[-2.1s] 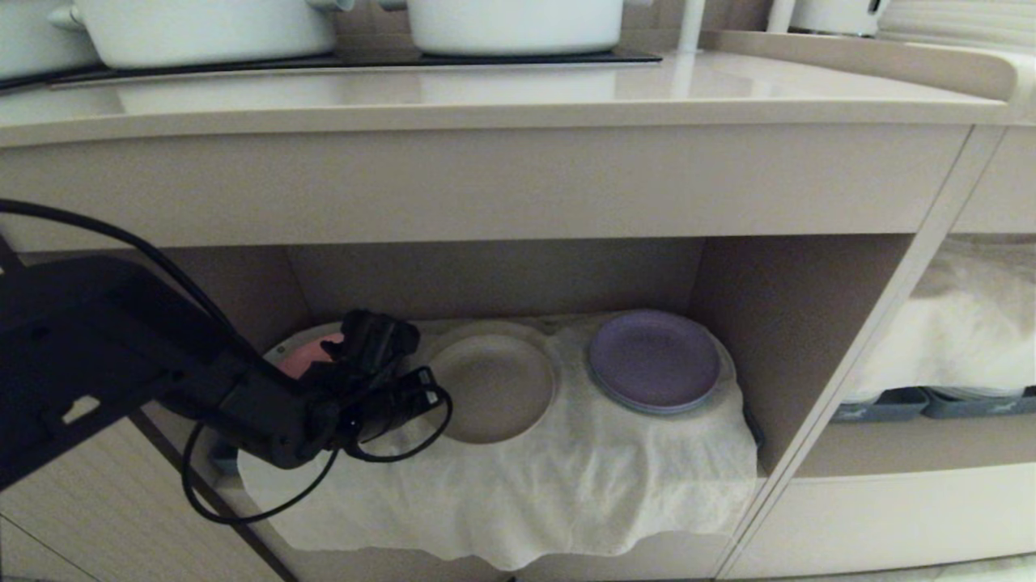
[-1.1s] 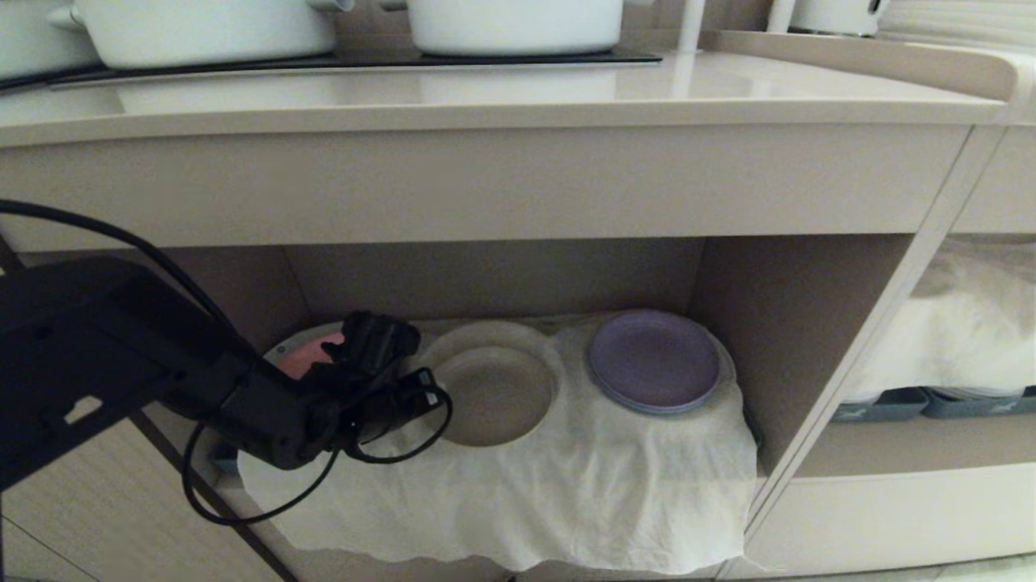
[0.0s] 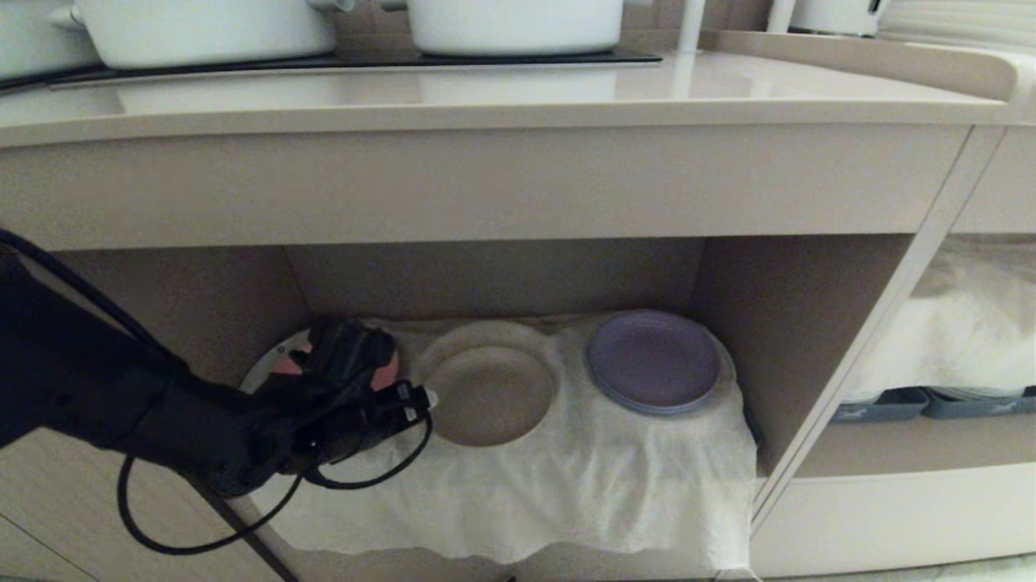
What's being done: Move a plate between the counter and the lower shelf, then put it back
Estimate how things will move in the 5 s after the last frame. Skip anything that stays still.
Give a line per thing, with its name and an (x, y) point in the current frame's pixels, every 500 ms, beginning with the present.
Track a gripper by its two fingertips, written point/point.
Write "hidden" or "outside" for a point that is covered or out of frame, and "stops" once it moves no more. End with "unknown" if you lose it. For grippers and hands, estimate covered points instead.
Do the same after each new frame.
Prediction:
robot's left gripper: (369, 434)/(435, 400) (354, 455)/(428, 419) (344, 470)/(411, 441) (350, 467)/(353, 466) (300, 435)/(303, 434) (213, 463)/(216, 463) (142, 498)/(145, 498) (110, 510)/(114, 510) (99, 566)/(103, 567) outside outside

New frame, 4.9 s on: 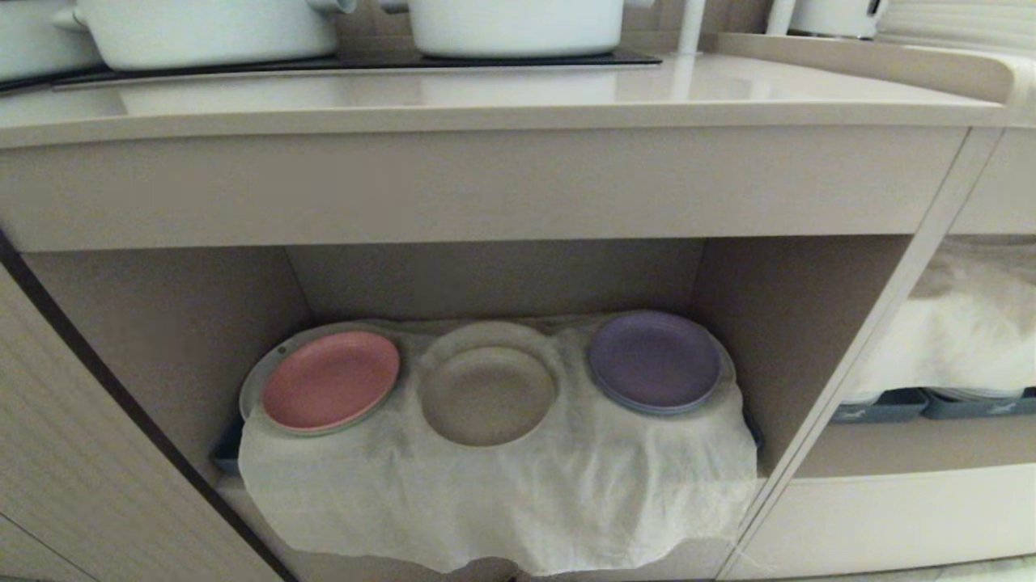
robot's left gripper: outside outside outside outside outside outside outside outside outside (121, 562)/(123, 564) (233, 551)/(235, 553)

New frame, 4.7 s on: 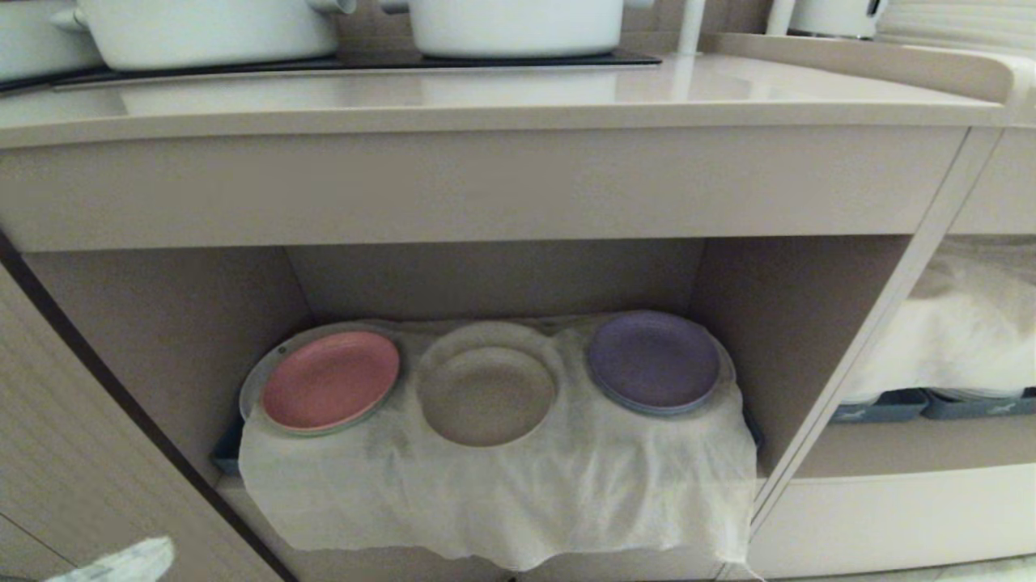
robot's left gripper: (161, 554)/(164, 556) (265, 536)/(267, 537) (356, 462)/(359, 462) (420, 427)/(422, 427) (419, 435)/(421, 434) (428, 433)/(430, 433) (407, 436)/(442, 427) (398, 436)/(459, 416) (397, 449)/(466, 416) (398, 450)/(468, 416) (402, 437)/(469, 402)

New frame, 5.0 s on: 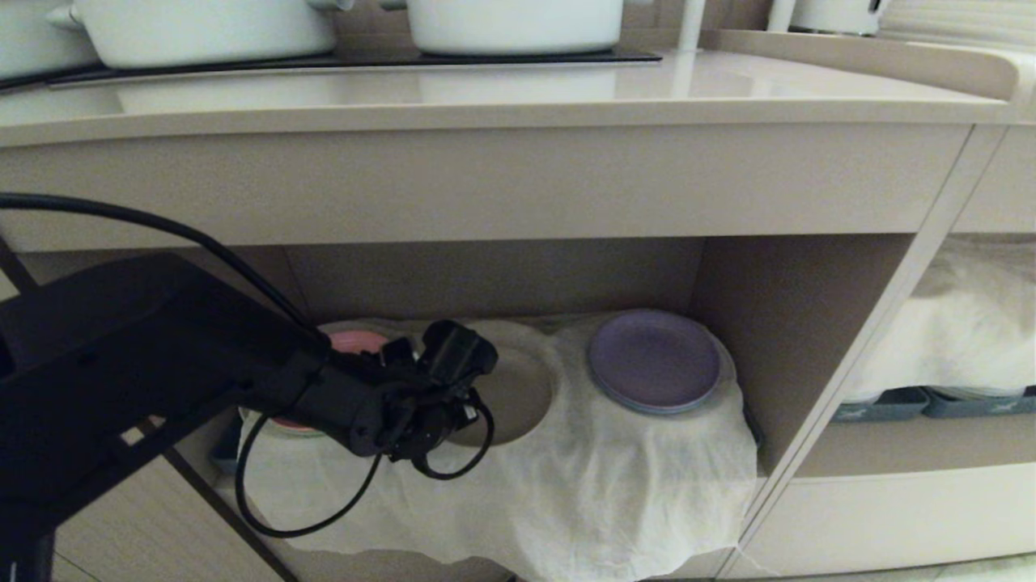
beige plate: (487, 394) (484, 394) (484, 394) (483, 394) (482, 393) (492, 386) (489, 387) (479, 390) (475, 398) (471, 406) (467, 413)
robot's left gripper: (402, 437)/(469, 402) (407, 432)/(472, 398) (407, 437)/(472, 404) (403, 446)/(469, 413) (419, 435)/(457, 416) (438, 420)/(442, 418) (436, 422)/(440, 420) (421, 439)/(425, 437) (406, 455)/(409, 453) stops

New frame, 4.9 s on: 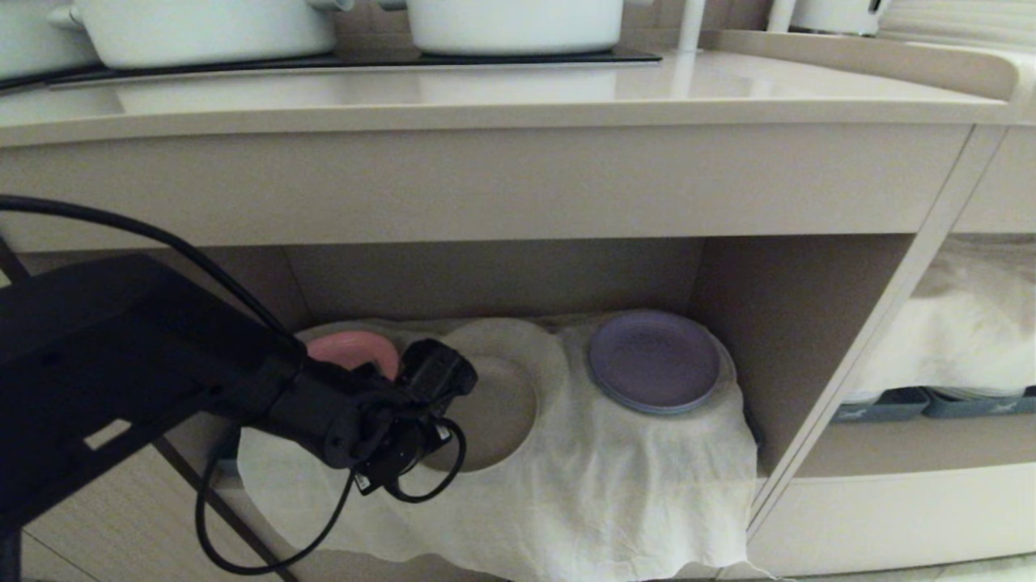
beige plate: (468, 412) (463, 419) (457, 429) (458, 443) (450, 457) (439, 466) (425, 476) (408, 486) (392, 497) (362, 498) (337, 501)
robot's left gripper: (405, 452)/(409, 450) (399, 459)/(403, 456) (391, 462)/(394, 459) (385, 476)/(389, 473) (375, 488)/(379, 485) (359, 497)/(363, 493) (337, 505)/(342, 502) (308, 533)/(313, 530) (282, 534)/(287, 530) (238, 541)/(244, 537) (198, 552)/(204, 548)

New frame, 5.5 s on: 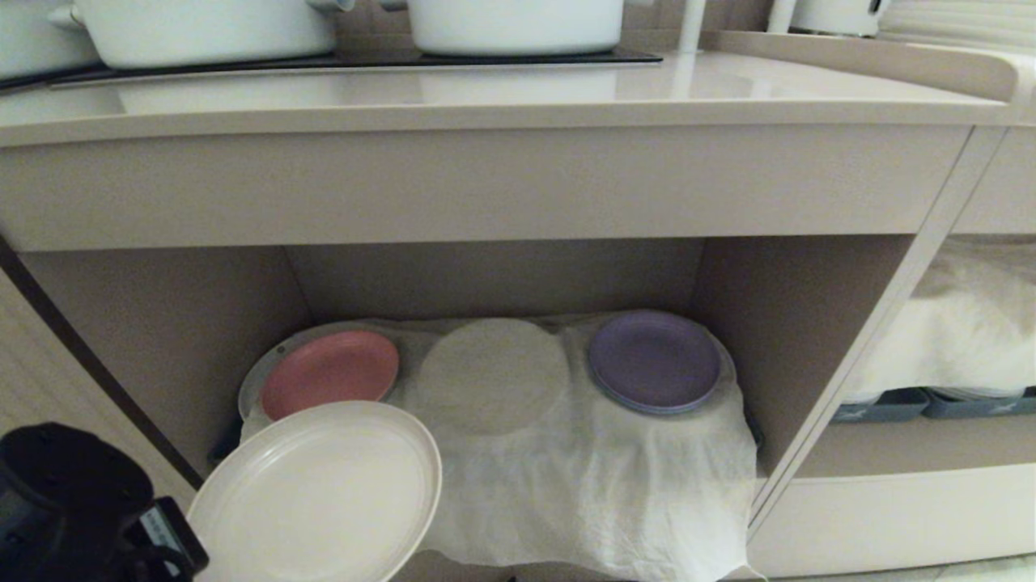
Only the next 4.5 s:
beige plate: (314, 503) (317, 491) (328, 491) (340, 496) (335, 504) (316, 511) (302, 510) (288, 510) (278, 508) (278, 504)
robot's left gripper: (178, 558)/(185, 554) (181, 549)/(187, 545) (197, 548)/(203, 543) (210, 561)/(216, 556) (205, 566)/(211, 560) outside (147, 580)/(153, 576) outside/(137, 578) stops

